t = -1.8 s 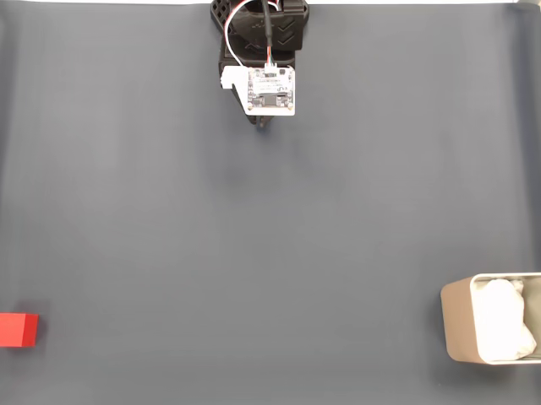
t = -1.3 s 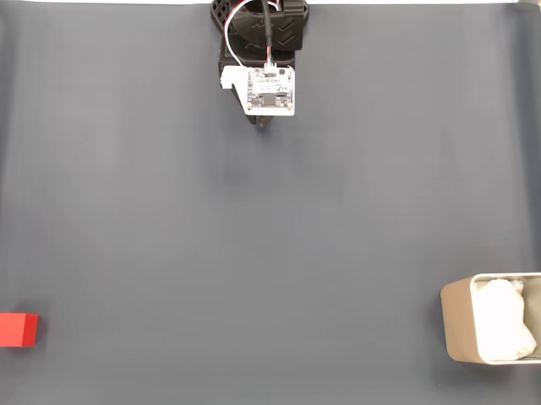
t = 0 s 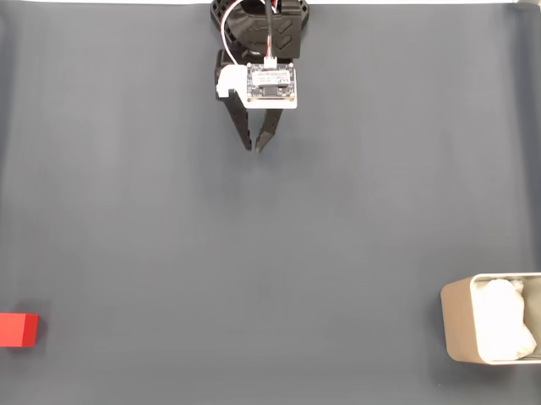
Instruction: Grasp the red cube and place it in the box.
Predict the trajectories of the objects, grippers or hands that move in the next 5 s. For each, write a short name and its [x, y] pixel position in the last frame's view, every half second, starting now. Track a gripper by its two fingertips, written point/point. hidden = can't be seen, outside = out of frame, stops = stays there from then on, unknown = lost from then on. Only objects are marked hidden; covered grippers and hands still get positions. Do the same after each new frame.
gripper: [264, 142]/[264, 142] [265, 160]/[265, 160] [263, 163]/[263, 163] [246, 176]/[246, 176] [194, 187]/[194, 187] [126, 207]/[126, 207] [82, 240]/[82, 240] [57, 278]/[46, 286] [18, 294]/outside [6, 301]/outside [4, 308]/outside

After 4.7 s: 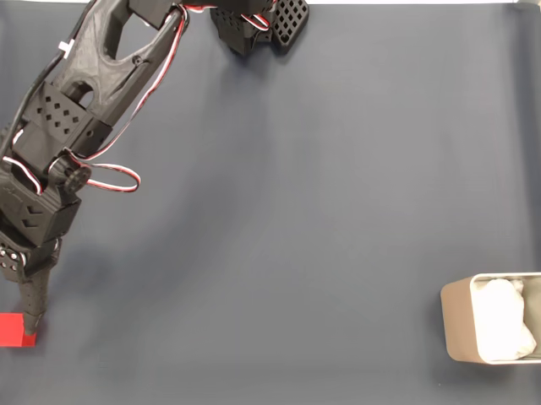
red cube: [17, 330] [17, 330] [17, 330] [17, 330] [20, 333] [23, 336] [23, 336] [23, 336] [24, 335] [39, 330] [118, 370]
gripper: [4, 302]/outside [3, 309]/outside [10, 313]/outside [10, 317]/outside [12, 326]/outside [27, 335]/outside [28, 336]/outside [26, 340]/outside [32, 339]/[16, 349] [47, 333]/[31, 344] [121, 370]/[109, 385]

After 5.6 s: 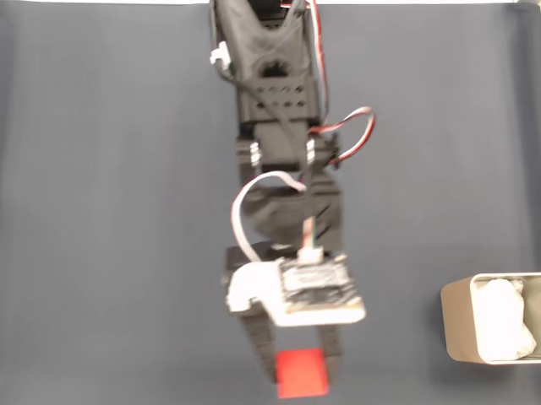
red cube: [302, 371] [406, 329] [473, 302] [493, 299] [513, 303] [526, 304] [523, 308] [522, 311] [520, 313] [511, 312] [497, 313]
gripper: [295, 381]/[296, 398] [398, 340]/[407, 354] [466, 313]/[480, 325] [494, 304]/[510, 316] [509, 313]/[525, 325] [522, 311]/[538, 322] [522, 314]/[538, 325] [518, 319]/[534, 330] [517, 320]/[532, 331] [515, 320]/[530, 331] [521, 317]/outside

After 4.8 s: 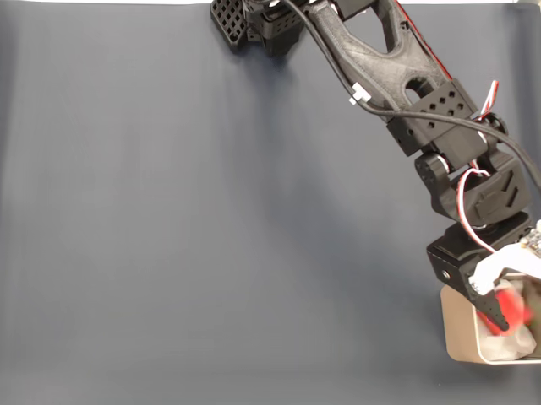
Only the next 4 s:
red cube: [503, 311] [488, 316] stops
gripper: [518, 319]/outside [521, 316]/outside [521, 316]/outside [521, 316]/outside [493, 329]/[493, 330] [292, 212]/[292, 212] [271, 157]/[271, 157] [268, 103]/[268, 103] [268, 102]/[268, 102]

